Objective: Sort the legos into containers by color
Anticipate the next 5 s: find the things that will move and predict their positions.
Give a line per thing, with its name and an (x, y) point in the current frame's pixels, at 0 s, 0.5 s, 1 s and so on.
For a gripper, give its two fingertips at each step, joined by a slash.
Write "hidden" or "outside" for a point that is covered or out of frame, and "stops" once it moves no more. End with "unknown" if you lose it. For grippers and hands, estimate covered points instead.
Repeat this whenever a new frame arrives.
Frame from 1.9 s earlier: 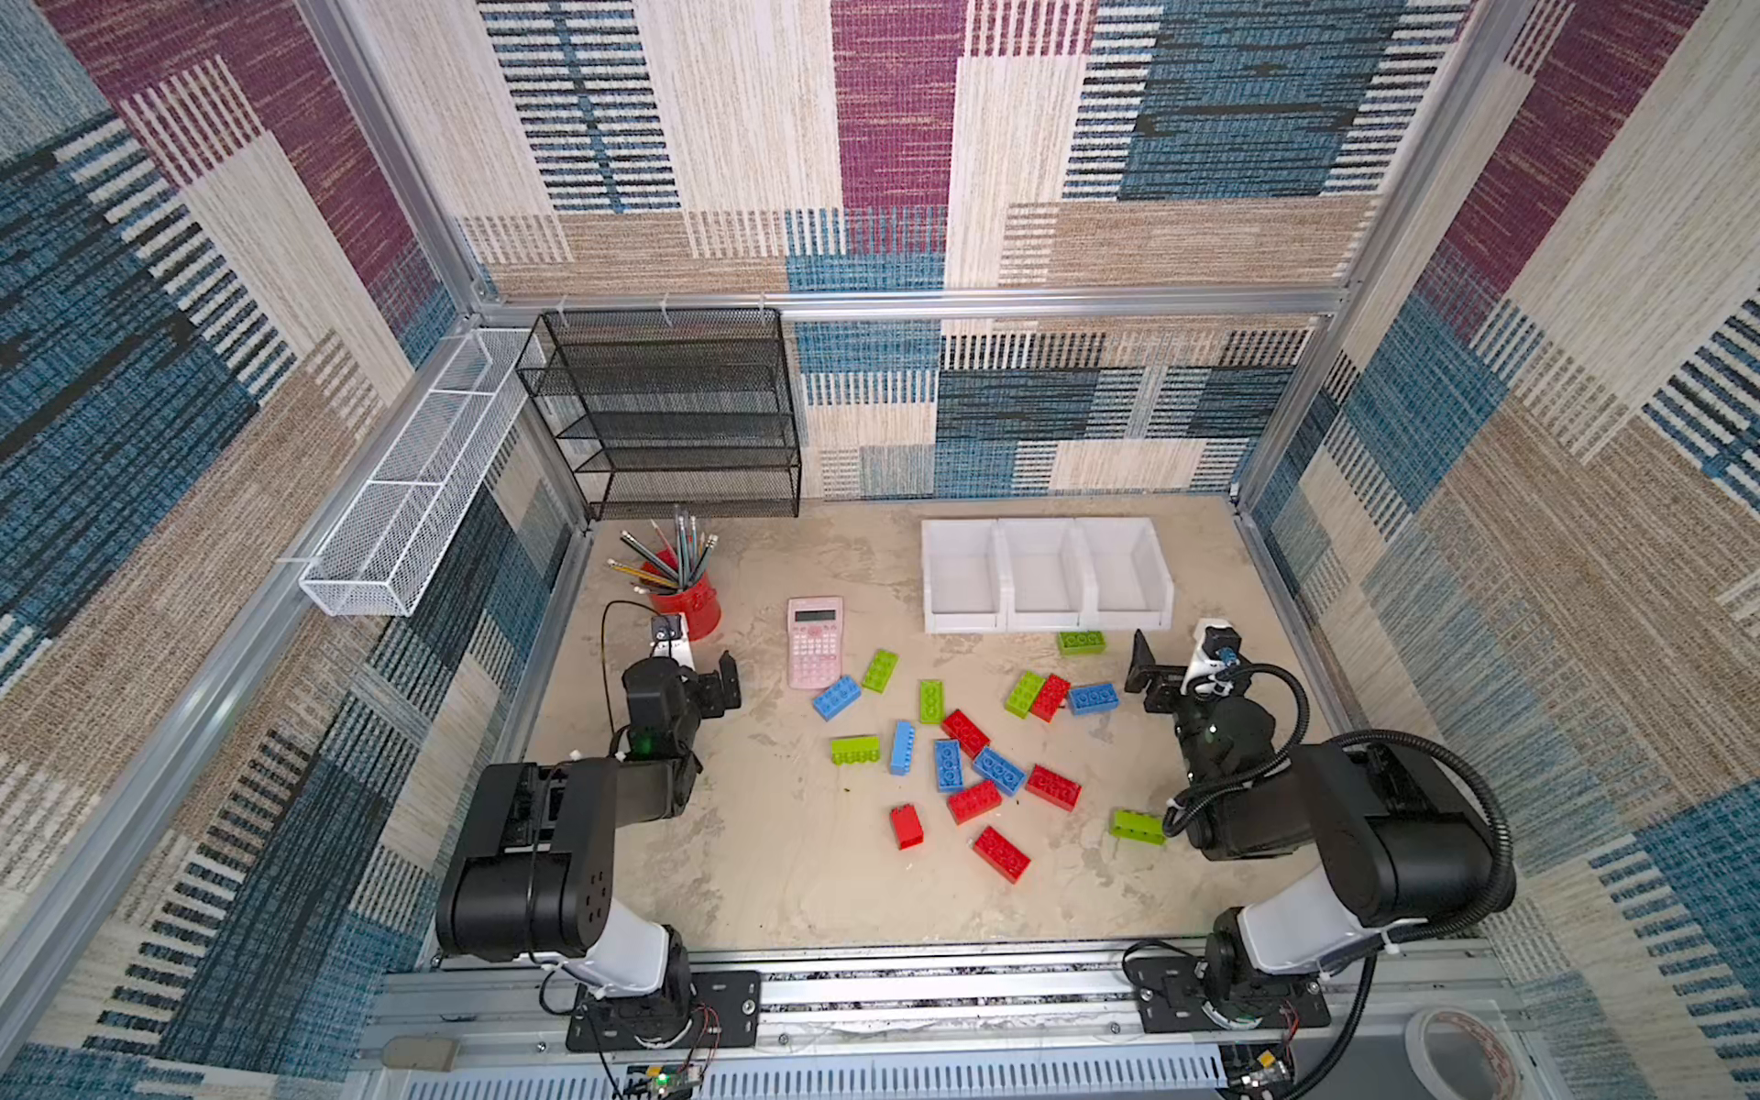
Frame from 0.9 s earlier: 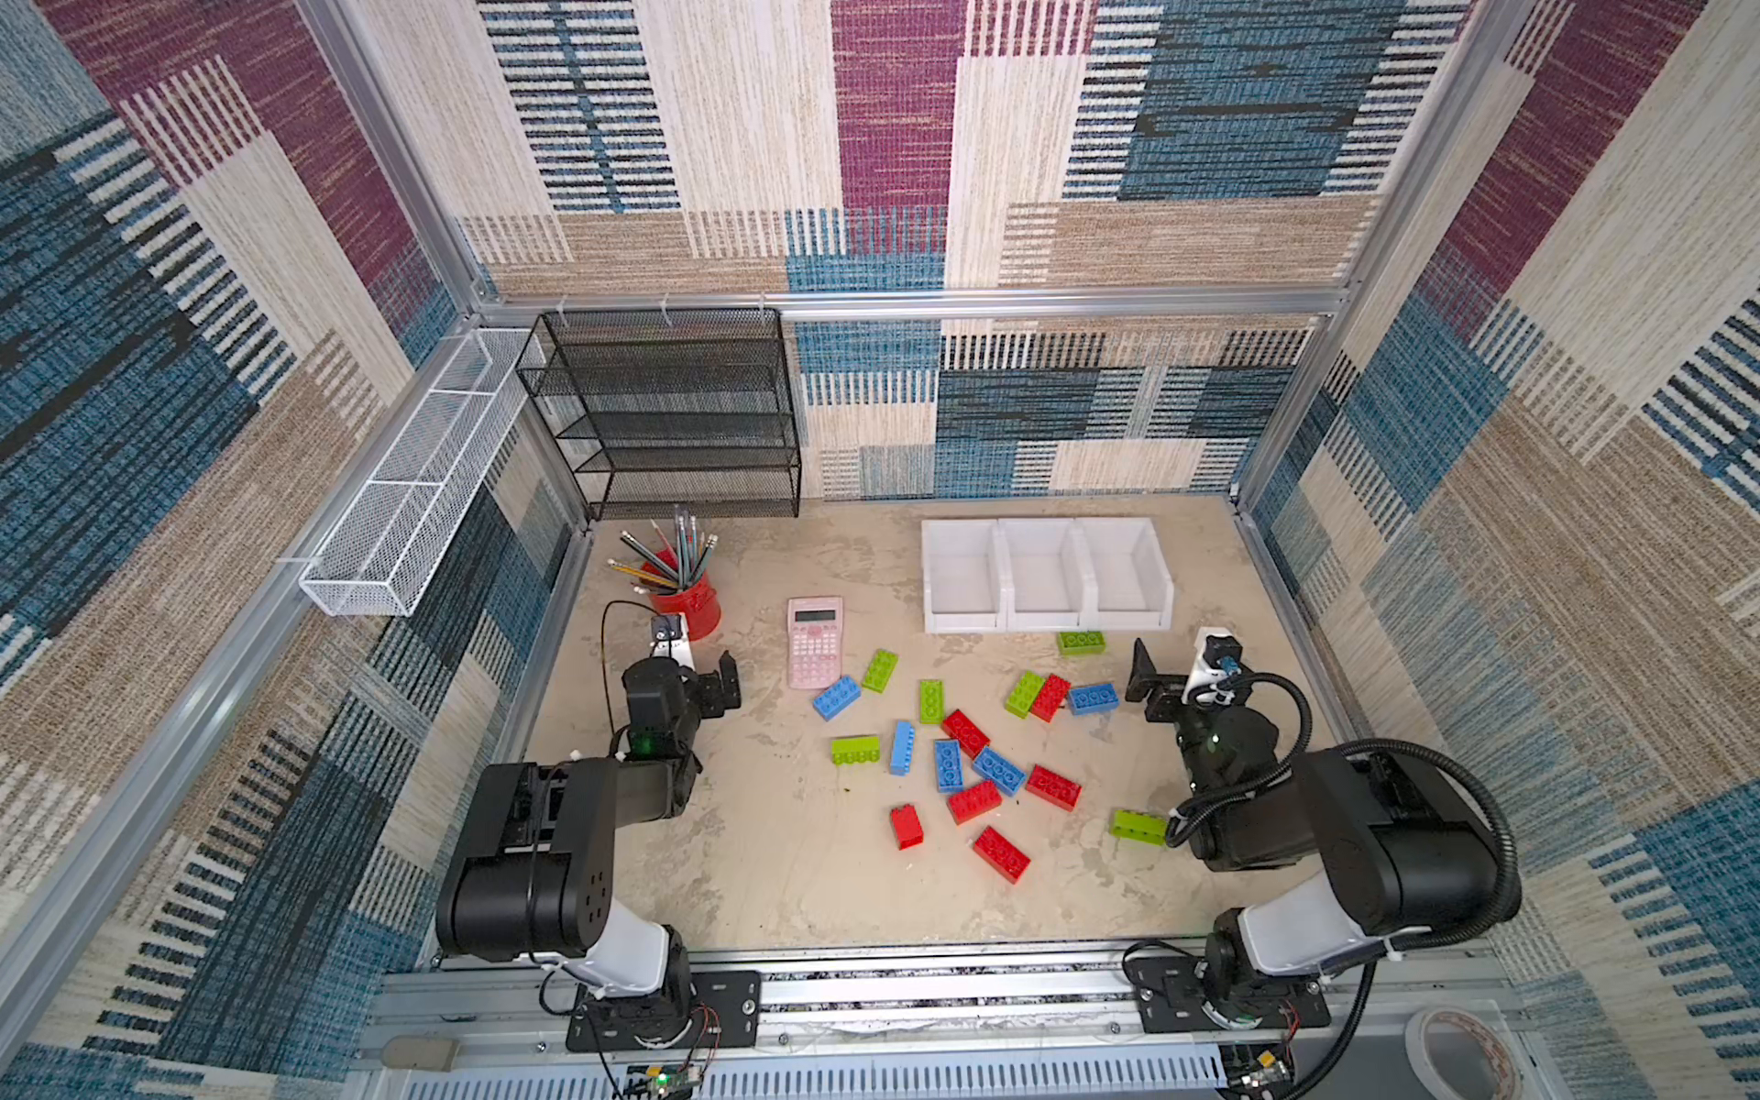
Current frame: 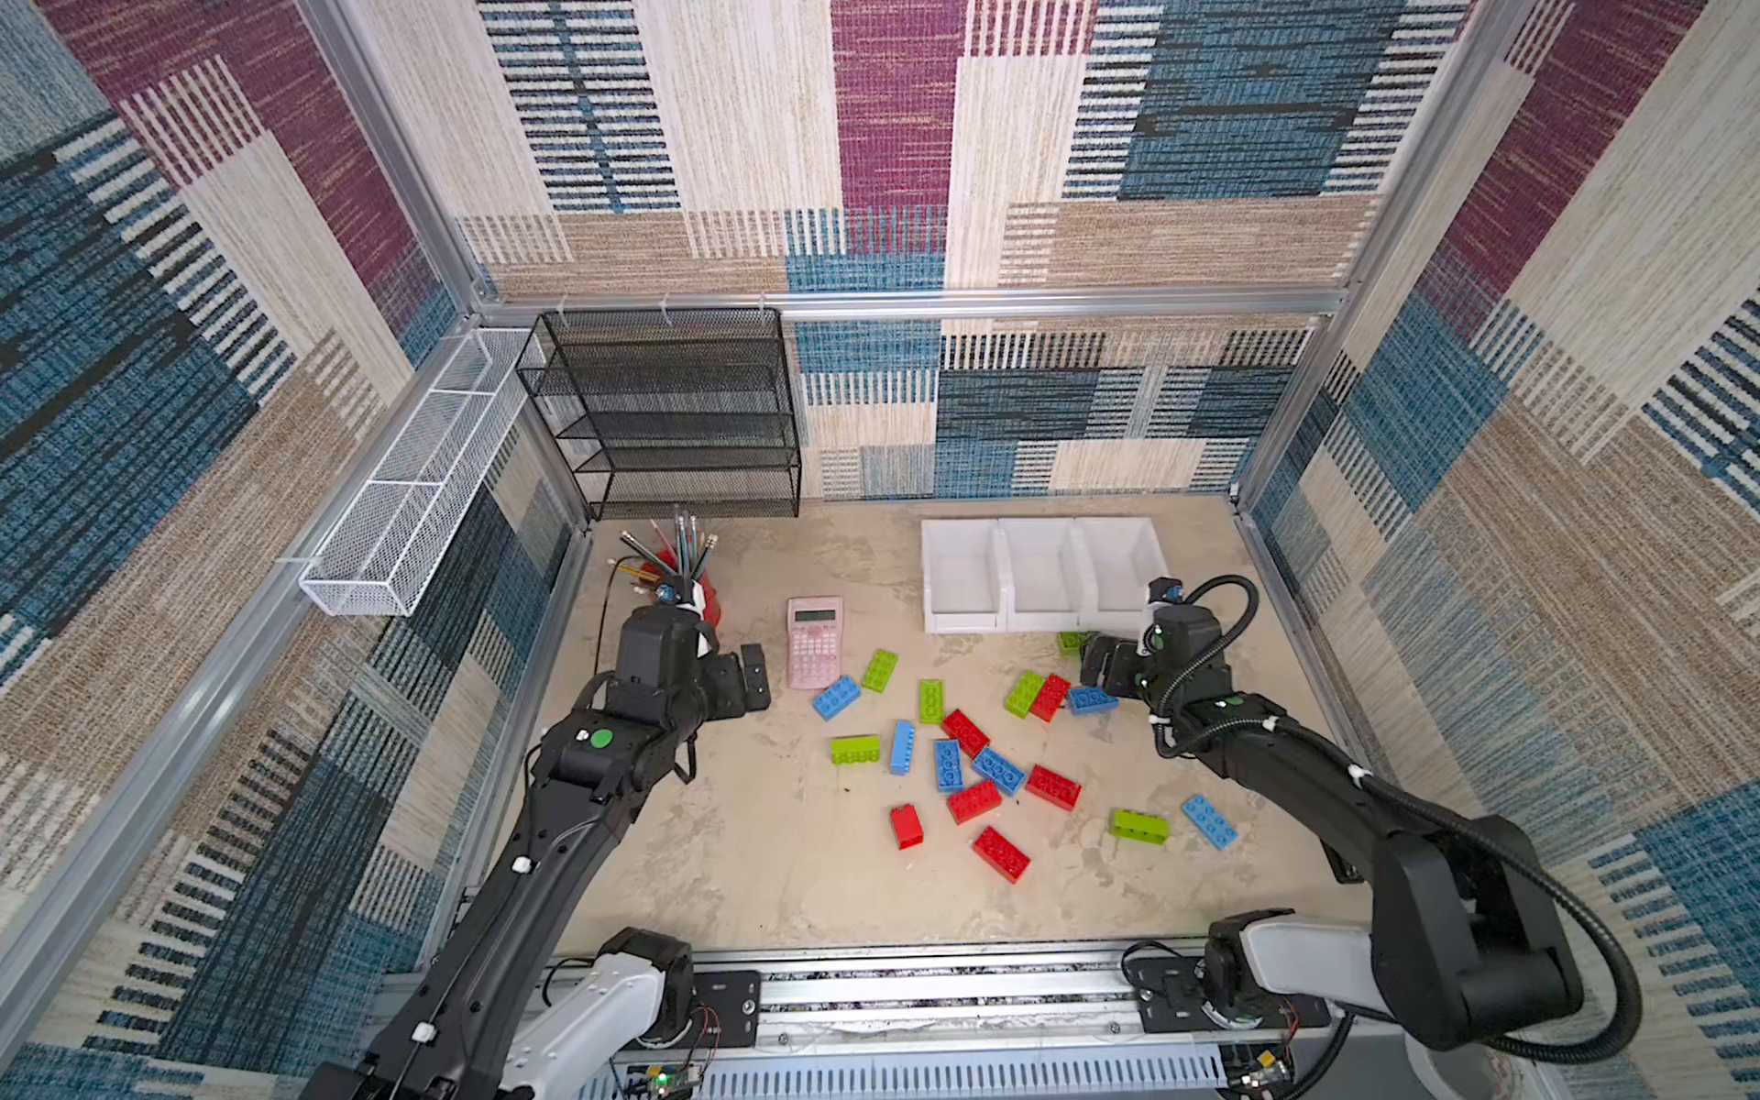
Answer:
blue lego brick: (1092, 698) (1092, 698) (1092, 698) (1094, 692) hidden hidden hidden (960, 579) stops
left gripper: (756, 646)/(765, 698) (775, 709)/(773, 764) (781, 712)/(775, 764) (781, 712)/(775, 764) (777, 712)/(773, 767) (782, 712)/(777, 765) (800, 708)/(793, 762) (829, 708)/(820, 762) (872, 735)/(876, 769) (885, 752)/(919, 761) (890, 749)/(916, 752)
right gripper: (1089, 641)/(1083, 682) (1075, 671)/(1073, 712) (1078, 679)/(1078, 715) (1080, 672)/(1080, 708) (1037, 597)/(1039, 630) (971, 542)/(973, 573) (951, 522)/(955, 557) (957, 518)/(962, 560) (999, 586)/(1008, 634) (1040, 664)/(1053, 720) (1047, 665)/(1058, 725)

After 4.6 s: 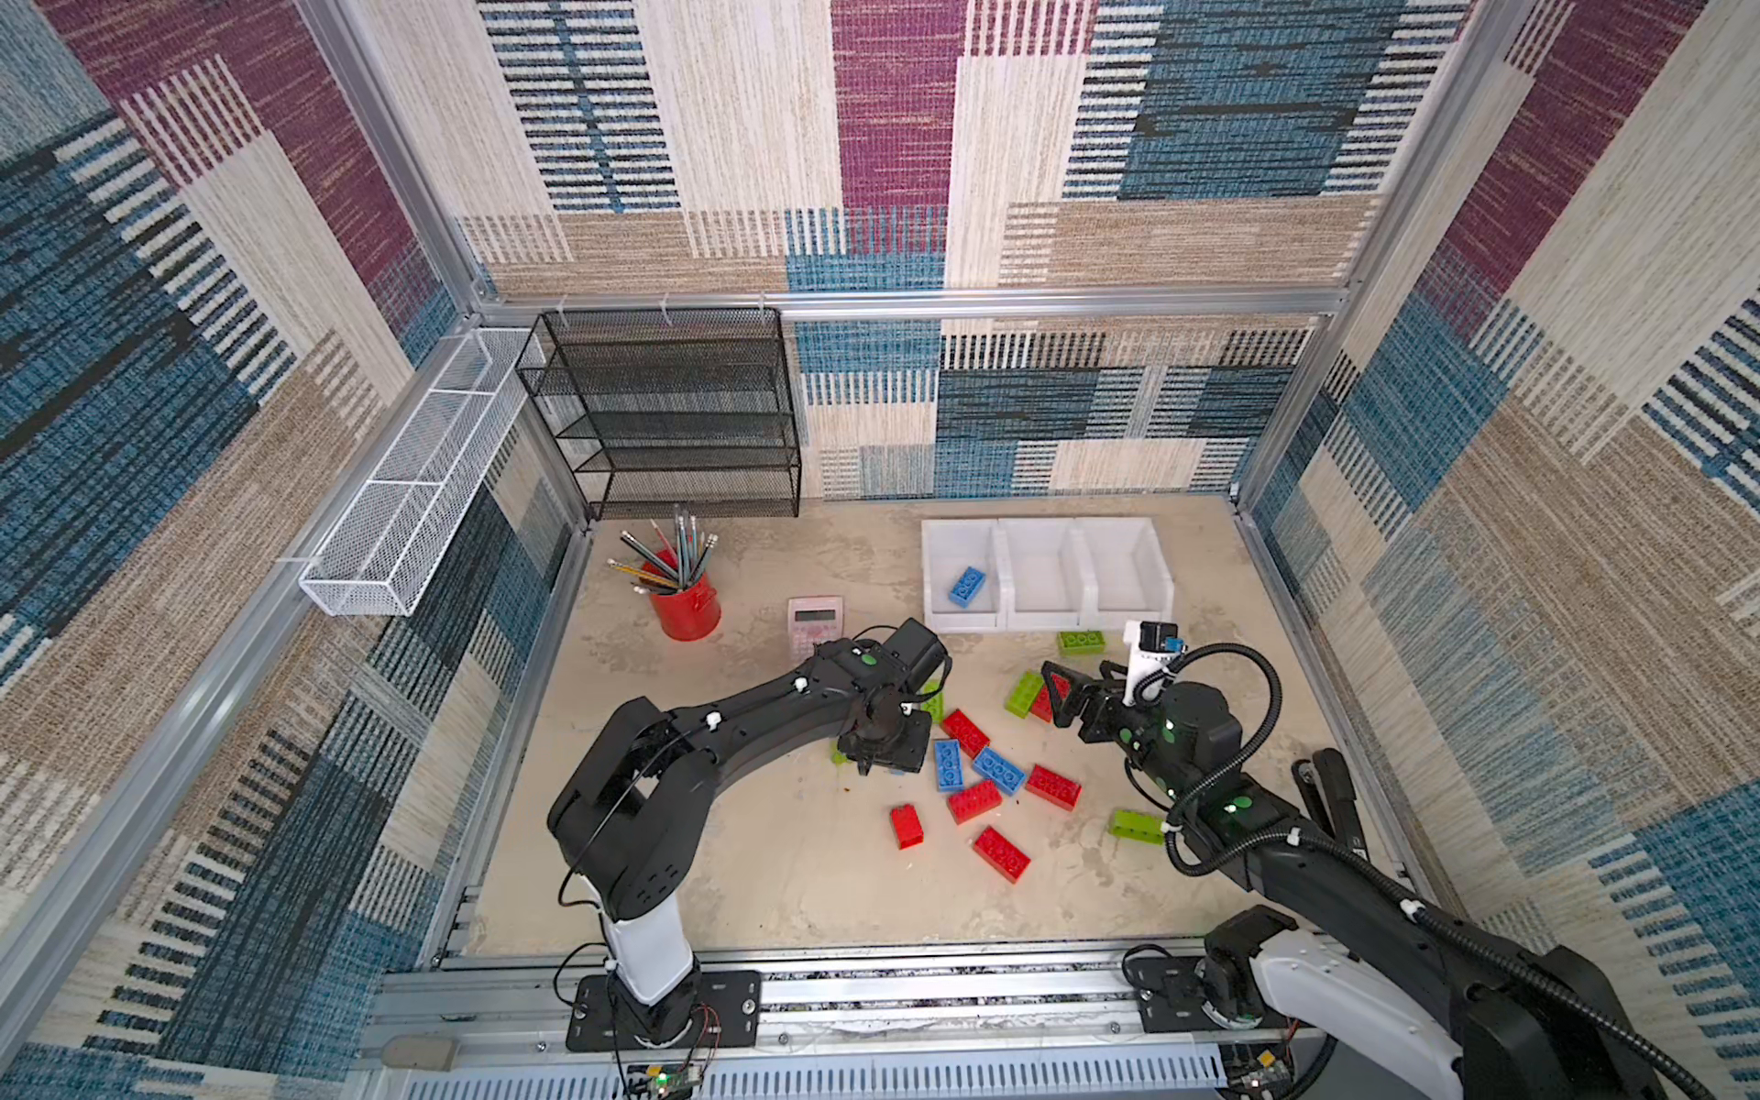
blue lego brick: hidden (902, 745) hidden hidden (949, 591) stops
left gripper: (885, 751)/(919, 759) (891, 748)/(916, 751) (926, 665)/(951, 668) (946, 606)/(970, 609) (944, 588)/(973, 591) (939, 585)/(949, 613) (920, 614)/(913, 660) (898, 655)/(889, 705) (903, 659)/(892, 708) (899, 657)/(887, 707) (872, 671)/(858, 726)
right gripper: (1045, 665)/(1056, 723) (1048, 665)/(1059, 726) (1046, 665)/(1059, 726) (1043, 667)/(1059, 728) (1034, 662)/(1052, 722) (1022, 665)/(1043, 718) (997, 705)/(1017, 748) (973, 751)/(990, 789) (980, 753)/(999, 785) (973, 729)/(991, 759) (943, 652)/(960, 685)

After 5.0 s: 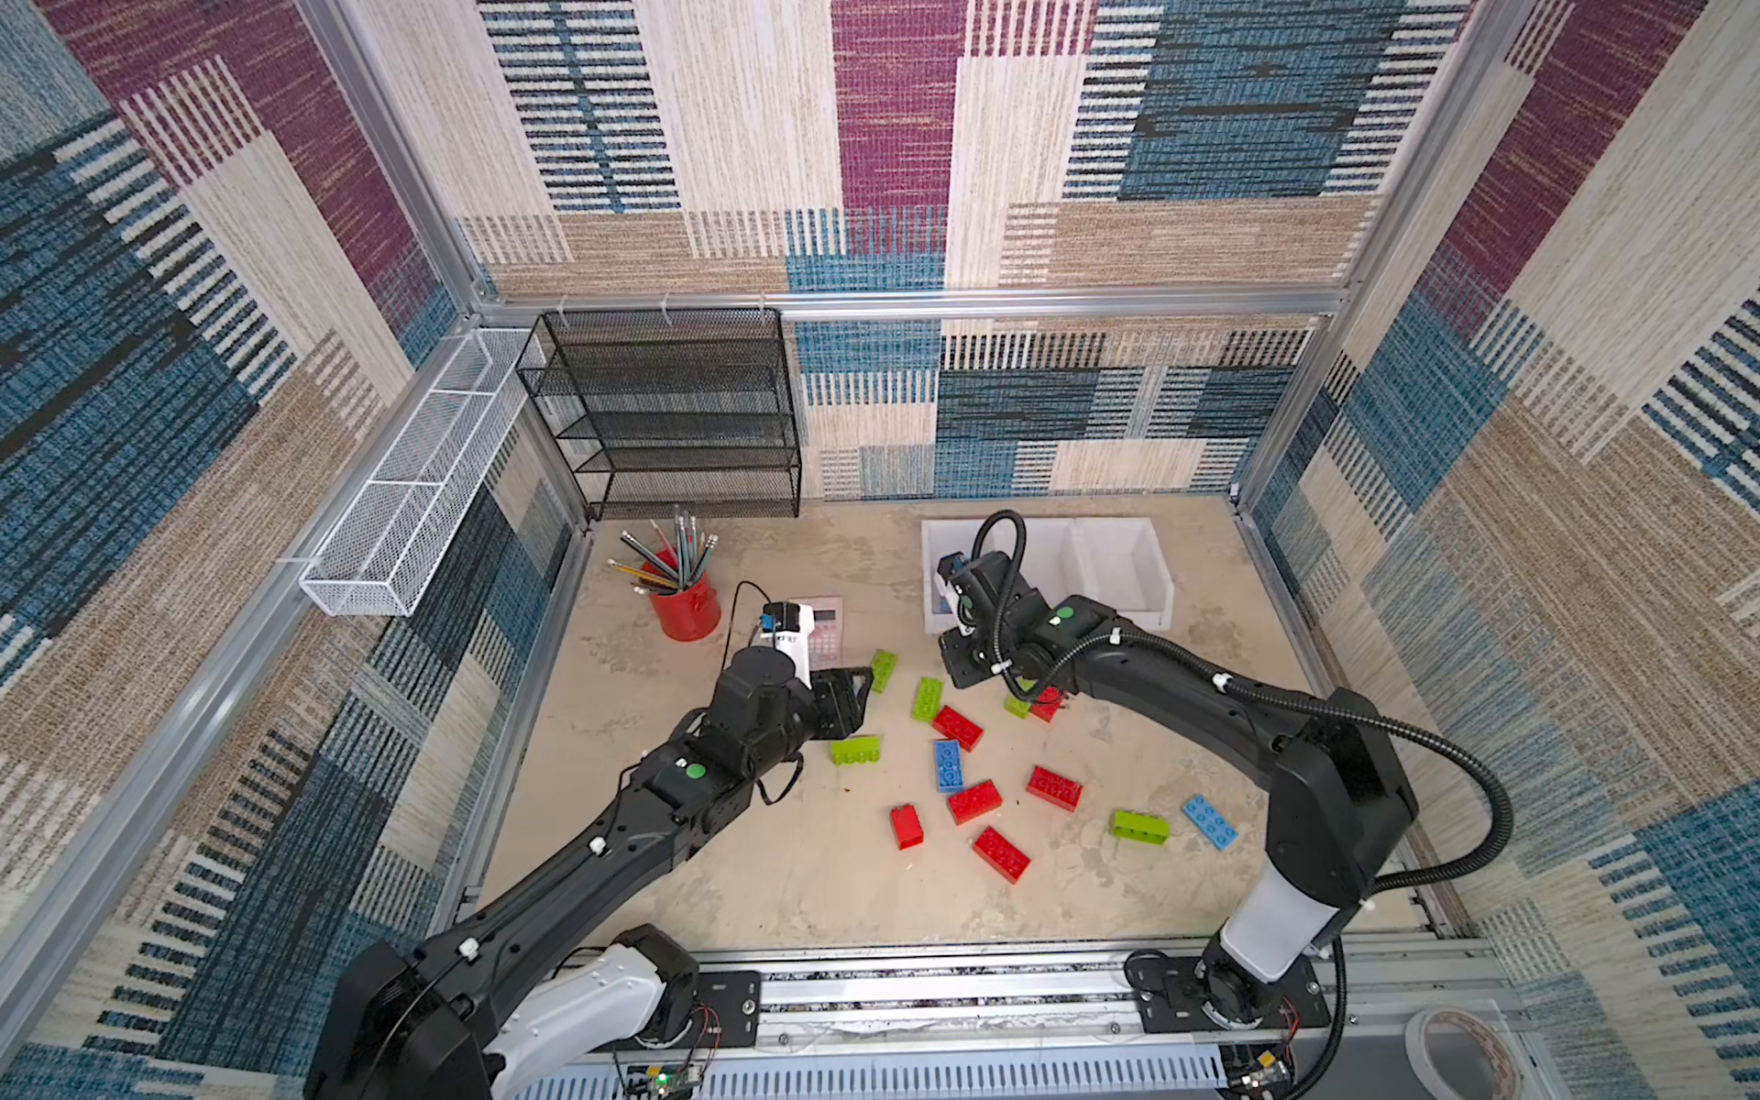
left gripper: (872, 671)/(858, 726) (844, 729)/(831, 781) (848, 725)/(836, 774) (853, 704)/(847, 754) (828, 704)/(863, 701) (826, 704)/(870, 701) (835, 707)/(877, 707) (852, 712)/(882, 715) (866, 696)/(895, 698) (909, 635)/(936, 637) (943, 593)/(970, 596)
right gripper: (943, 652)/(960, 685) (949, 547)/(960, 577) (950, 532)/(960, 569) (963, 539)/(973, 583) (979, 663)/(1001, 715) (983, 670)/(1004, 724) (986, 673)/(1007, 729) (987, 672)/(1008, 730) (990, 676)/(1012, 734) stops

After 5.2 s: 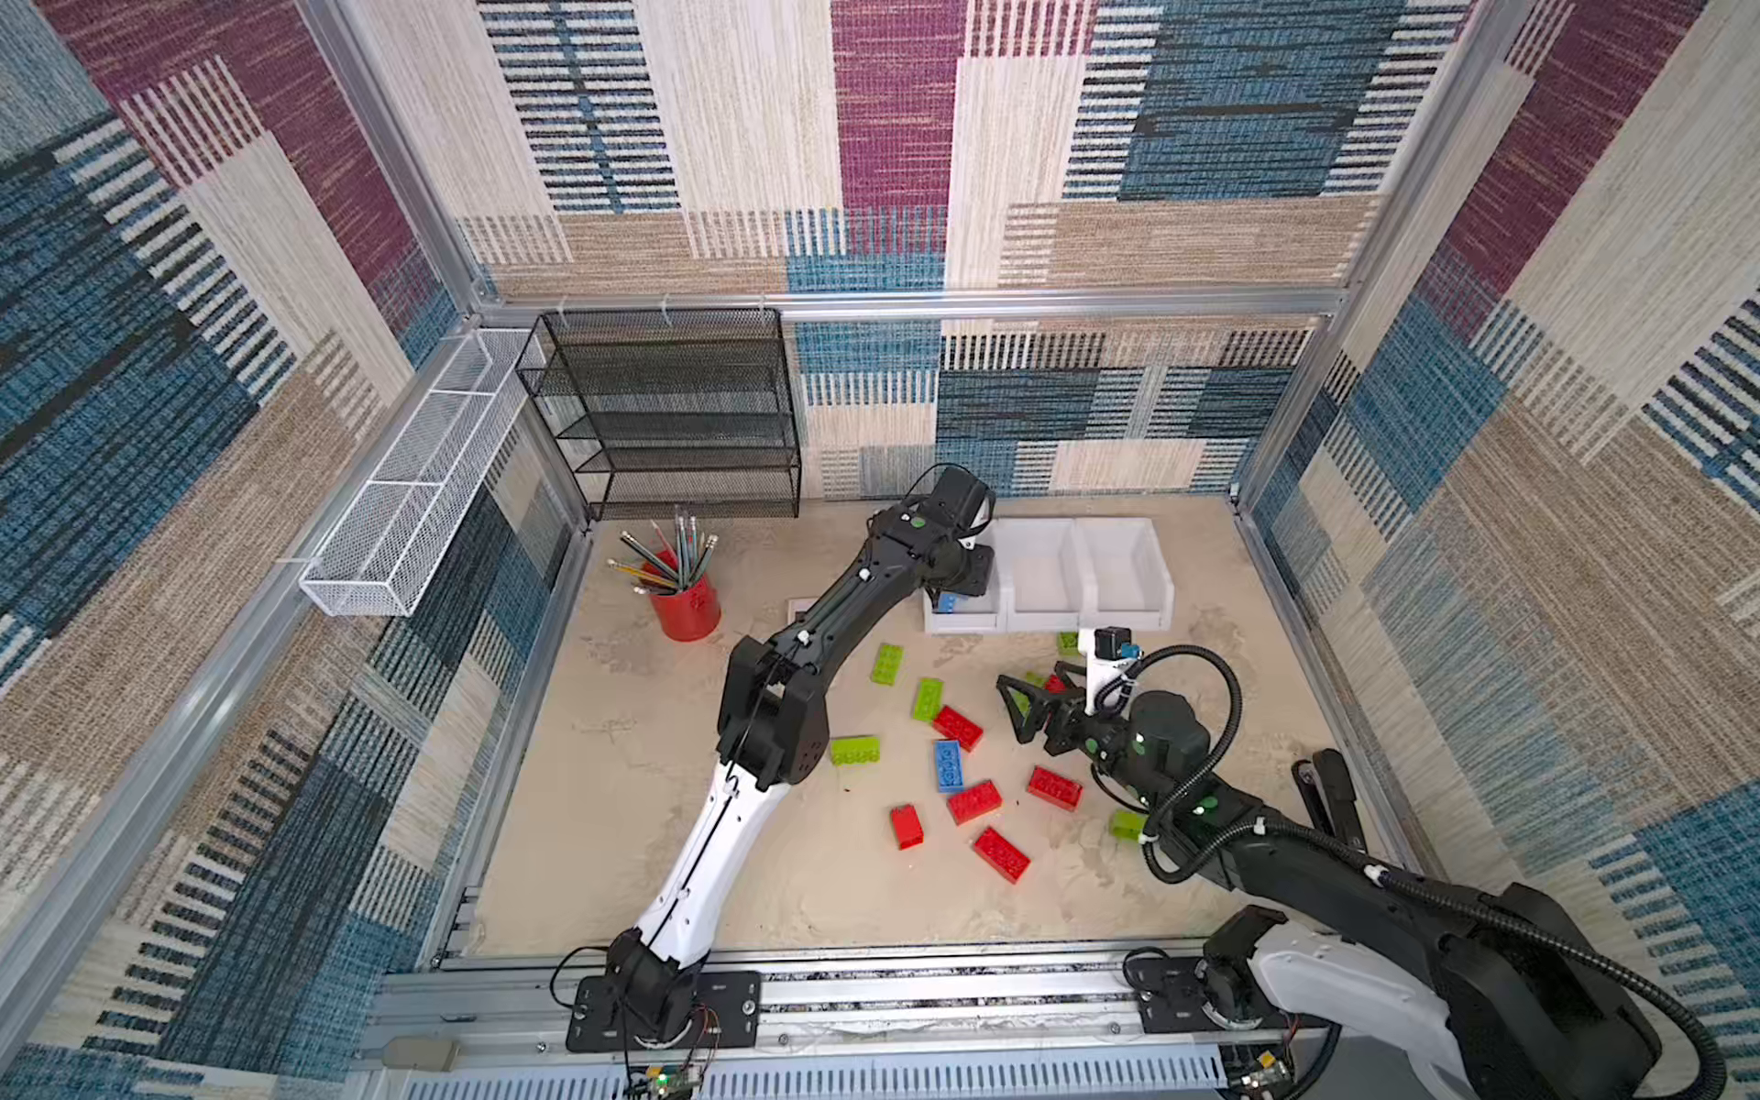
blue lego brick: (949, 764) (949, 764) (949, 764) (949, 764) (949, 764) hidden hidden hidden (962, 635) (971, 558) (973, 557)
left gripper: (951, 586)/(979, 588) (946, 583)/(979, 586) (968, 553)/(957, 597) (894, 665)/(883, 712) (848, 720)/(835, 774) stops
right gripper: (998, 676)/(1020, 740) (995, 676)/(1020, 740) (993, 657)/(1015, 718) (957, 698)/(982, 742) (931, 749)/(947, 794) (920, 757)/(936, 799) (923, 762)/(937, 796) (936, 722)/(950, 751) (954, 645)/(967, 673) (965, 561)/(973, 588) (963, 546)/(970, 577)

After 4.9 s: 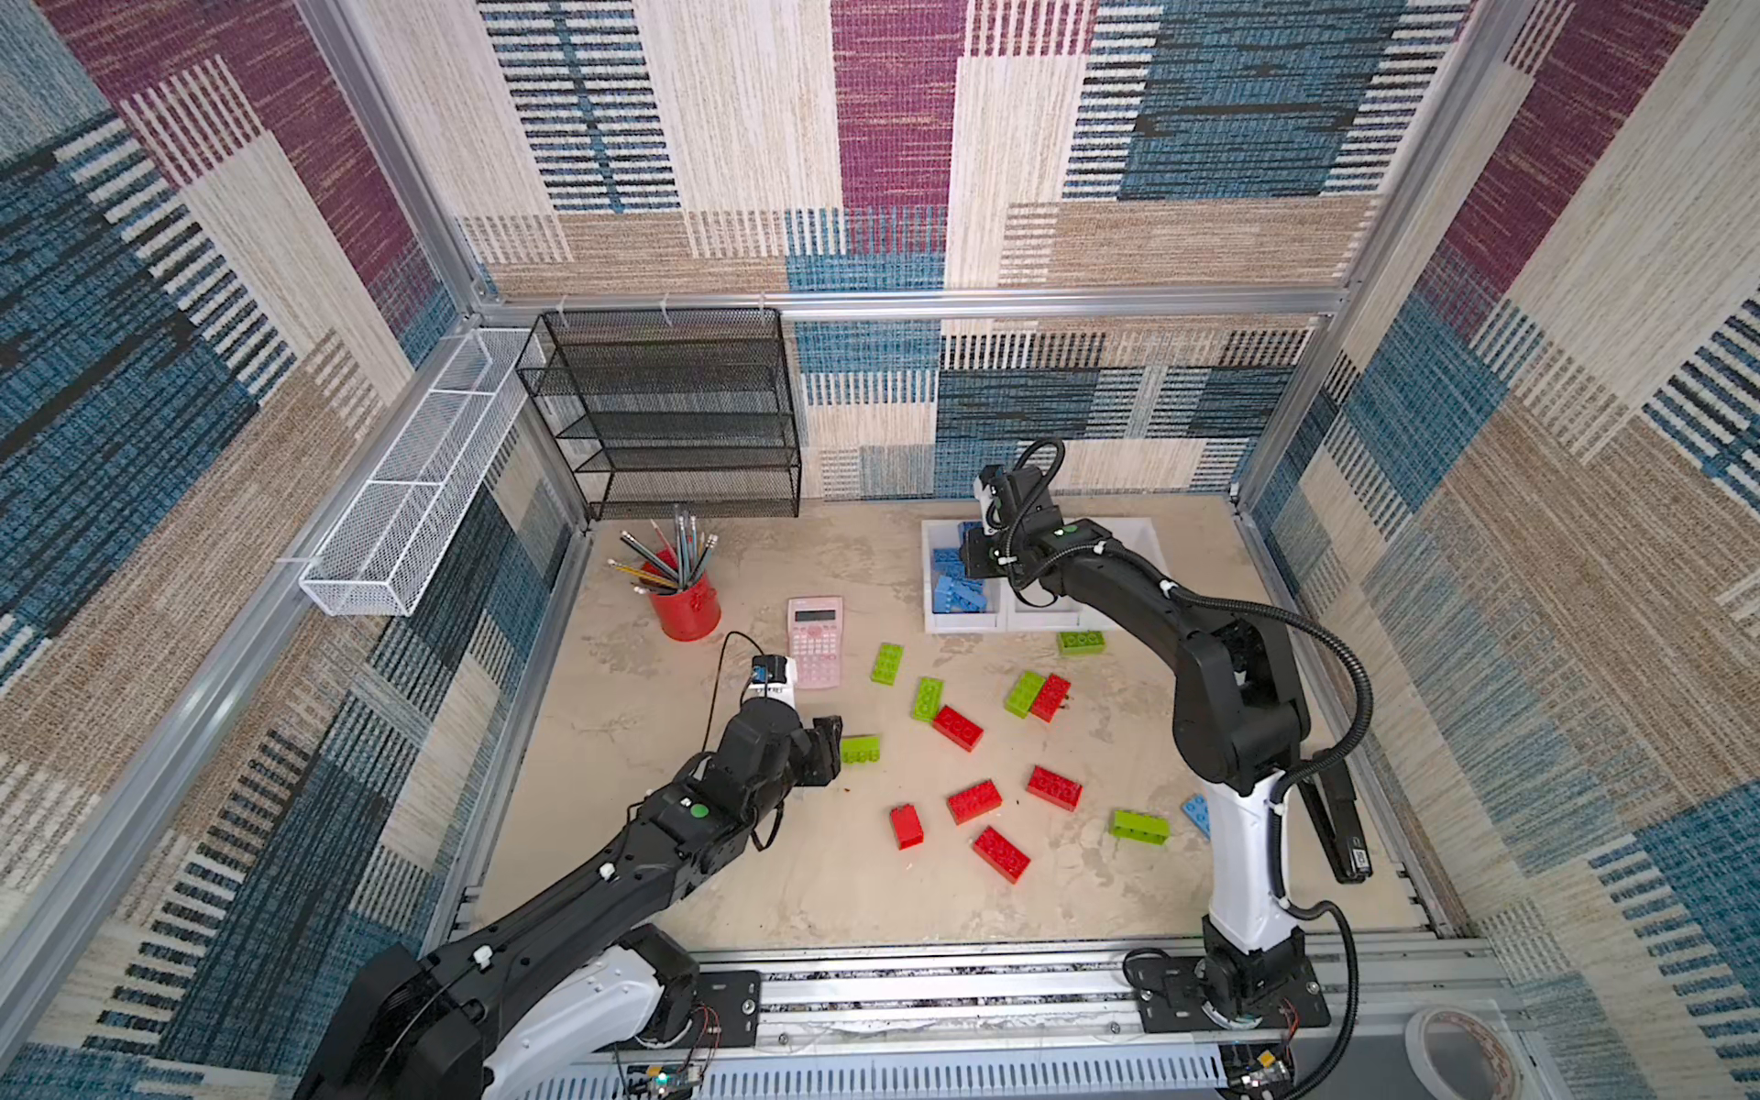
blue lego brick: (1207, 819) (1207, 819) (1207, 819) (1207, 819) (1207, 819) hidden hidden hidden (1210, 817) hidden (1193, 784)
left gripper: (841, 720)/(833, 775) (867, 716)/(854, 770) (984, 730)/(961, 771) (1168, 759)/(1136, 795) (1227, 808)/(1191, 842) (1243, 839)/(1203, 872) (1238, 834)/(1200, 866) (1229, 822)/(1193, 852) (1240, 836)/(1199, 866) (1229, 817)/(1191, 847) (1183, 791)/(1153, 824)
right gripper: (965, 550)/(971, 577) (959, 524)/(969, 566) (983, 461)/(999, 510) (1035, 430)/(1062, 500) (1043, 423)/(1073, 500) (1038, 437)/(1068, 509) (1034, 445)/(1066, 518) stops

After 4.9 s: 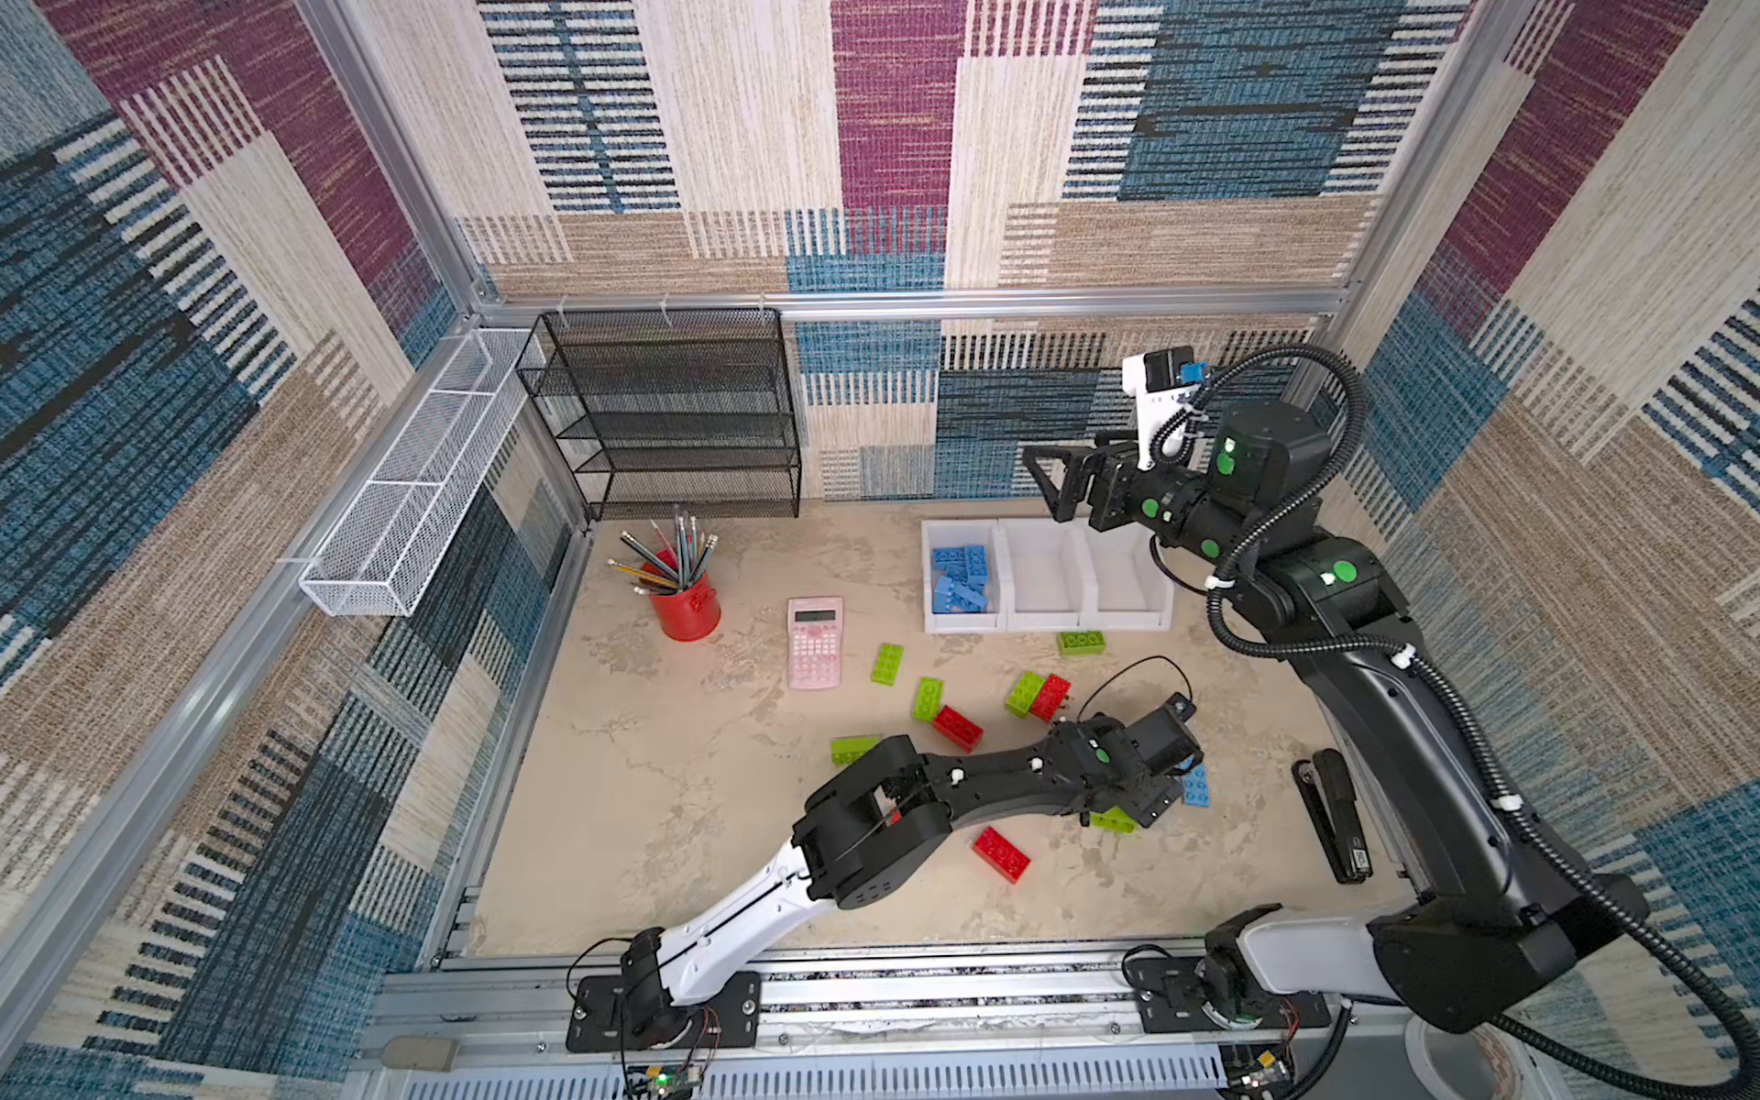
blue lego brick: (1193, 784) (1193, 784) hidden hidden hidden hidden hidden hidden hidden (960, 590) (960, 591)
left gripper: (1180, 792)/(1149, 825) (1203, 784)/(1173, 820) (1220, 793)/(1192, 823) (1218, 800)/(1191, 826) (1205, 803)/(1180, 828) (1166, 780)/(1143, 805) (1068, 709)/(1049, 733) (992, 621)/(977, 645) (983, 570)/(969, 596) (982, 556)/(970, 594) (956, 603)/(945, 652)
right gripper: (1023, 448)/(1059, 520) (1023, 447)/(1059, 518) (1025, 464)/(1061, 535) (1028, 472)/(1065, 544) (1031, 473)/(1068, 547) (1061, 482)/(1091, 551) (1093, 536)/(1115, 591) (1079, 613)/(1101, 657) (1051, 647)/(1075, 690) (1044, 662)/(1063, 704) (1053, 668)/(1064, 707)

